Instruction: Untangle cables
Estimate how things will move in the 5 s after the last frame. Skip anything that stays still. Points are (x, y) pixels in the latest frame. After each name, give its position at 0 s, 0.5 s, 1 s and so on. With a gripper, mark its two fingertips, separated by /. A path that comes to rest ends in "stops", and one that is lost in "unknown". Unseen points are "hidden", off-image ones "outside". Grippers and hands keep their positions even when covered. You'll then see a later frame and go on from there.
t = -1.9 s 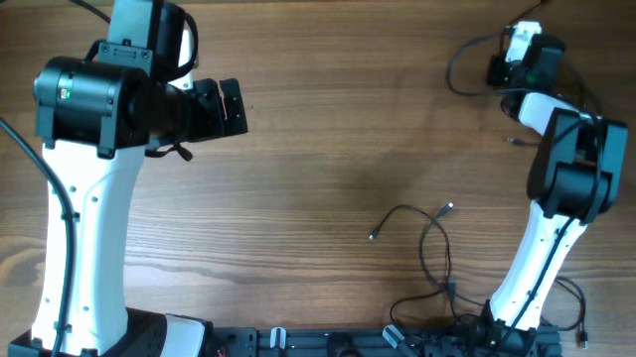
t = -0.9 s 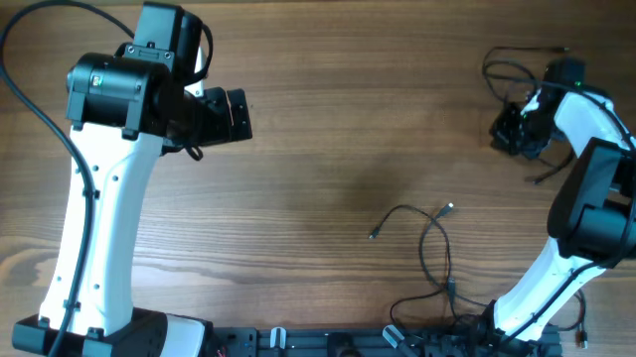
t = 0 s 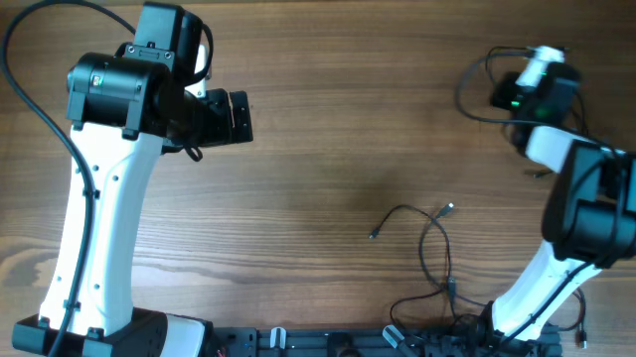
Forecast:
black cable with silver plug: (537, 107) (556, 107) (612, 111) (614, 119) (614, 119) (608, 105) (569, 60) stops
robot's left gripper: (185, 137)/(245, 127) (185, 147)/(245, 138) (186, 148)/(246, 138) (191, 136)/(250, 128) (191, 142)/(246, 138) (190, 135)/(250, 131) (192, 134)/(251, 128) (200, 92)/(258, 82) (208, 88)/(264, 80) stops
robot's right gripper: (505, 74)/(505, 74) (473, 78)/(474, 78) (618, 119)/(618, 119) (617, 198)/(617, 198) outside outside (588, 73)/(588, 73) (507, 194)/(513, 215) (516, 257)/(517, 303) (522, 250)/(498, 289) (547, 275)/(520, 312)

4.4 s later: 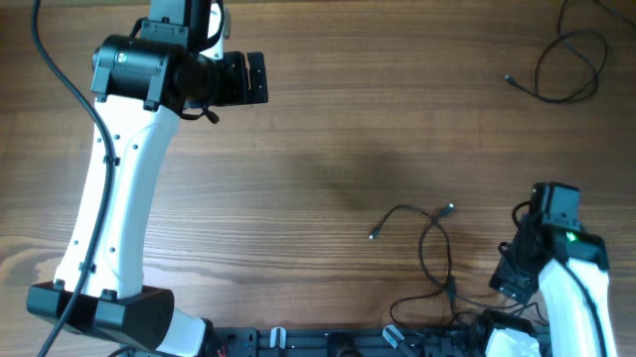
dark grey USB cable: (487, 286) (488, 288) (488, 290) (487, 290) (486, 288) (466, 254) (451, 142) (384, 134) (355, 143) (346, 147) (347, 147)
thin black cable: (442, 280) (442, 280) (442, 280) (442, 280) (442, 280) (444, 268) (419, 172) (386, 145) (368, 147) (360, 149) (361, 149)
robot's left gripper: (208, 89)/(264, 83) (208, 87)/(264, 82) (208, 86)/(264, 83) (208, 86)/(264, 83) (208, 87)/(264, 84) (207, 87)/(264, 84) (209, 78)/(265, 75) (193, 69)/(252, 66) (228, 58)/(279, 46) (277, 116)/(309, 81) (265, 156)/(290, 122)
robot's right gripper: (527, 239)/(505, 282) (541, 271)/(515, 307) (564, 244)/(544, 289) (525, 250)/(532, 298) (539, 251)/(539, 291) (542, 248)/(542, 248) (482, 40)/(482, 41) (357, 44)/(360, 44) (414, 40)/(465, 55) (437, 60)/(489, 80) (442, 71)/(495, 91)

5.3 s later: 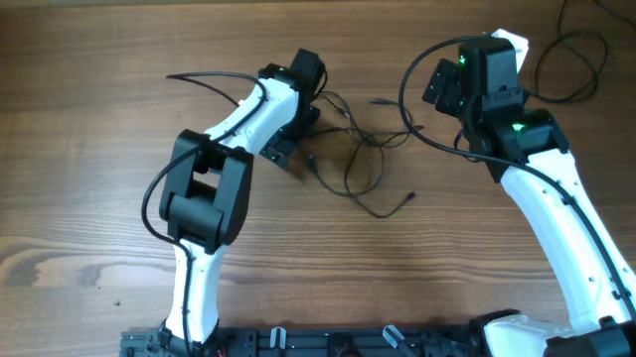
dark grey USB cable: (348, 148) (352, 153) (329, 146) (307, 147) (288, 150) (268, 154) (288, 151) (422, 124) (598, 46) (600, 64) (594, 58)
thin black cable: (362, 150) (363, 151) (326, 133) (295, 120) (269, 110) (243, 99) (169, 69) (89, 91) hidden (85, 229) (89, 229)
robot's left gripper: (277, 159)/(301, 126) (300, 143)/(300, 143) (277, 44)/(277, 44) outside outside outside outside outside outside outside outside
robot's right gripper: (442, 73)/(495, 92) (443, 74)/(495, 93) (414, 66)/(464, 80) (299, 85)/(336, 90) (228, 86)/(263, 75) (214, 99)/(215, 97) (290, 93)/(290, 93) outside outside outside outside

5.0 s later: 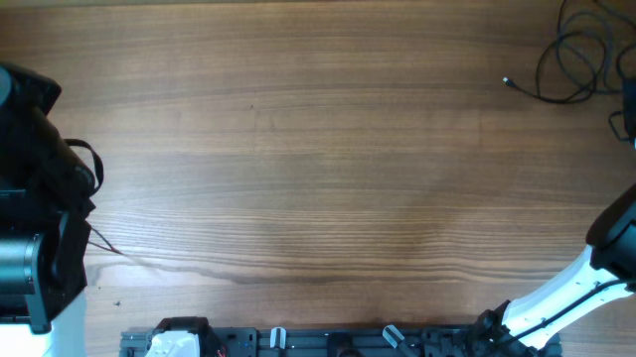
thin black cable: (87, 233) (117, 177) (298, 82) (374, 92) (563, 146) (625, 179) (614, 182) (600, 179) (593, 178) stops
robot's left gripper: outside (70, 22)/(70, 22) outside outside (91, 25)/outside (90, 46)/(145, 8) (96, 52)/(152, 16) (102, 61)/(159, 28) (113, 60)/(170, 29) (115, 63)/(171, 32) (119, 71)/(176, 41)
robot's right gripper: outside (552, 12)/(580, 42) (270, 81)/(306, 32) outside outside outside outside outside (581, 16)/outside (531, 137)/(612, 111) (491, 175)/(553, 153)

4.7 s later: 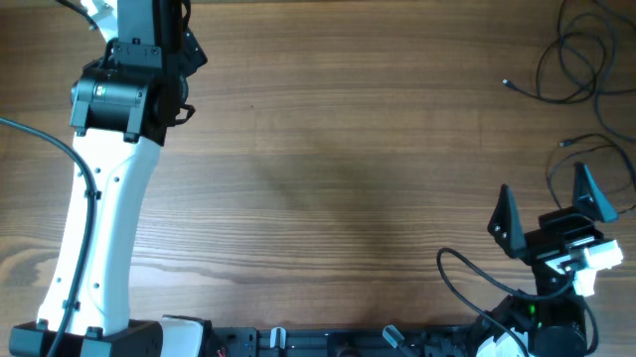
robot's left gripper: (115, 69)/(172, 39) (120, 78)/(177, 49) (122, 78)/(179, 50) (129, 78)/(186, 51) (134, 75)/(190, 47) (135, 78)/(192, 51) (136, 78)/(192, 51) (136, 76)/(192, 49) (131, 61)/(188, 32) (135, 101)/(199, 92) (168, 192)/(215, 183)
robot's right gripper: (507, 187)/(578, 164) (486, 163)/(529, 167) (491, 196)/(527, 220) (477, 182)/(519, 196) (470, 178)/(514, 183) (463, 185)/(519, 181) (462, 187)/(516, 186) (470, 181)/(528, 180) stops

